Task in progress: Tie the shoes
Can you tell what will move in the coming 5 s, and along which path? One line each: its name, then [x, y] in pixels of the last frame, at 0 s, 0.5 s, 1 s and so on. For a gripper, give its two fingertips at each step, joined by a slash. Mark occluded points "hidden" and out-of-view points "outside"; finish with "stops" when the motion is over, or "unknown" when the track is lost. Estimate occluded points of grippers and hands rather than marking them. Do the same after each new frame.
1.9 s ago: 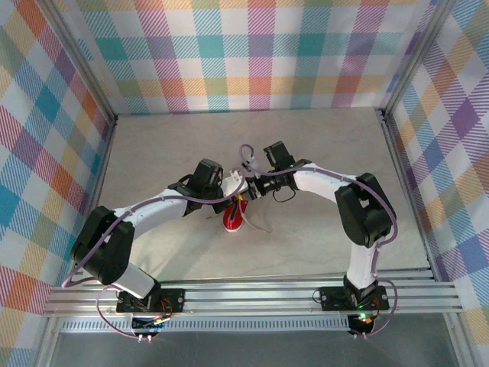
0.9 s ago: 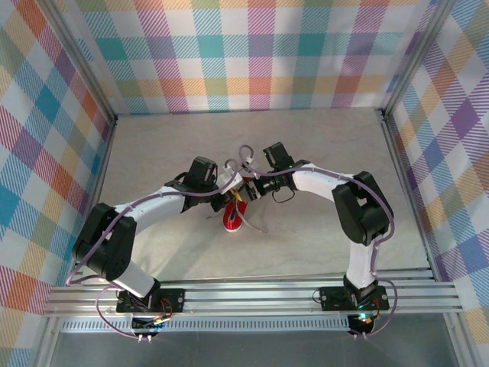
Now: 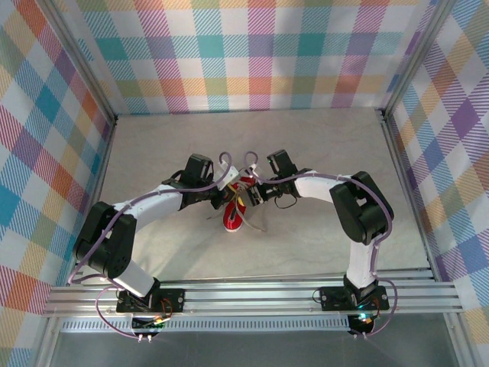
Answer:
robot's left gripper: [234, 192]/[234, 192] [236, 192]/[236, 192] [236, 190]/[236, 190] [235, 192]/[235, 192] [235, 193]/[235, 193] [234, 194]/[234, 194] [234, 193]/[234, 193] [234, 194]/[234, 194] [234, 194]/[234, 194] [225, 178]/[230, 185] [227, 177]/[233, 184]
robot's right gripper: [239, 201]/[245, 197] [237, 198]/[243, 194] [245, 189]/[250, 187] [241, 188]/[248, 189] [237, 190]/[244, 193] [236, 192]/[242, 195] [236, 190]/[240, 193] [237, 192]/[241, 195] [239, 195]/[239, 195] stops

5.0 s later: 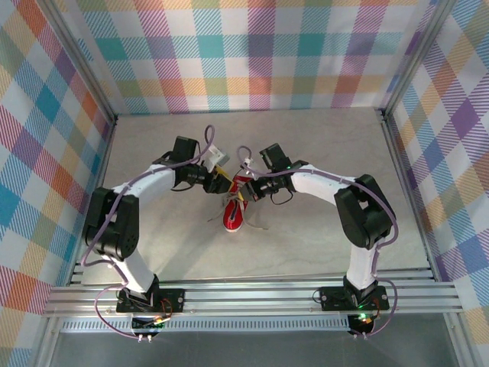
robot's left gripper: [227, 177]/[233, 184] [231, 184]/[235, 190] [232, 186]/[236, 192] [234, 189]/[238, 194] [225, 190]/[235, 195] [217, 209]/[223, 210] [238, 221]/[244, 223] [222, 191]/[234, 196] [233, 188]/[240, 192] [233, 187]/[240, 191] [235, 192]/[239, 194]

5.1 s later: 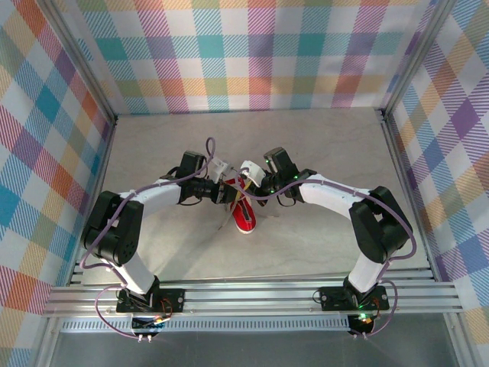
robot's right gripper: [245, 191]/[245, 191] [245, 191]/[245, 191] [243, 193]/[248, 186] [251, 179]/[255, 177] [244, 187]/[246, 187] [243, 190]/[246, 191] [243, 190]/[245, 192] [242, 194]/[244, 196] stops

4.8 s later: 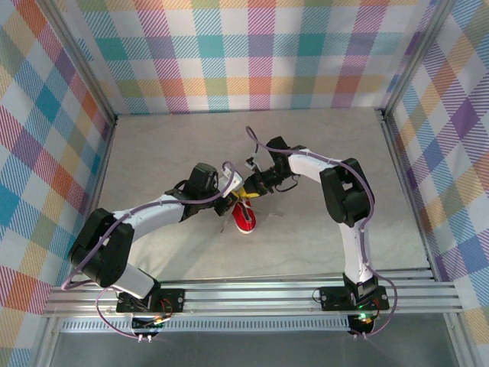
robot's right gripper: [242, 195]/[242, 195] [242, 192]/[243, 193] [243, 191]/[245, 193] [243, 192]/[245, 194] [243, 193]/[245, 195] [244, 193]/[246, 195] [250, 190]/[252, 192] [248, 196]/[250, 197] [247, 198]/[249, 199] stops

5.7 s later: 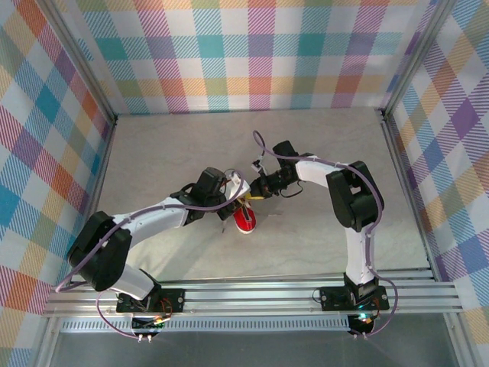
robot's left gripper: [237, 198]/[240, 203] [215, 185]/[226, 191] [215, 210]/[224, 214] [226, 211]/[226, 211] [229, 211]/[229, 211] [250, 214]/[250, 214] [255, 211]/[263, 215] [226, 188]/[237, 193] [216, 192]/[222, 192] [221, 188]/[225, 187] [225, 190]/[228, 188]
robot's right gripper: [247, 197]/[247, 197] [247, 194]/[247, 194] [246, 192]/[246, 192] [245, 191]/[245, 191] [242, 187]/[242, 187] [233, 190]/[233, 190] stops

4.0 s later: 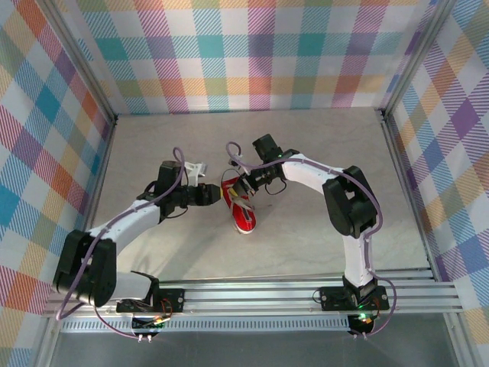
robot's left gripper: [216, 192]/[222, 192] [221, 188]/[225, 187] [224, 190]/[227, 188] [230, 188]/[231, 188] [229, 189]/[229, 189] [228, 190]/[229, 190] [224, 194]/[228, 191] [224, 194]/[229, 191] [227, 194]/[232, 190] [234, 191]/[234, 191] [232, 185]/[232, 185]
robot's right gripper: [231, 192]/[231, 192] [232, 193]/[232, 193] [231, 193]/[231, 193] [231, 193]/[231, 193] [232, 195]/[234, 191] [236, 195]/[239, 190] [234, 195]/[237, 191] [235, 196]/[236, 194] [235, 196]/[236, 195] [235, 196]/[238, 192] [254, 199]/[259, 194]

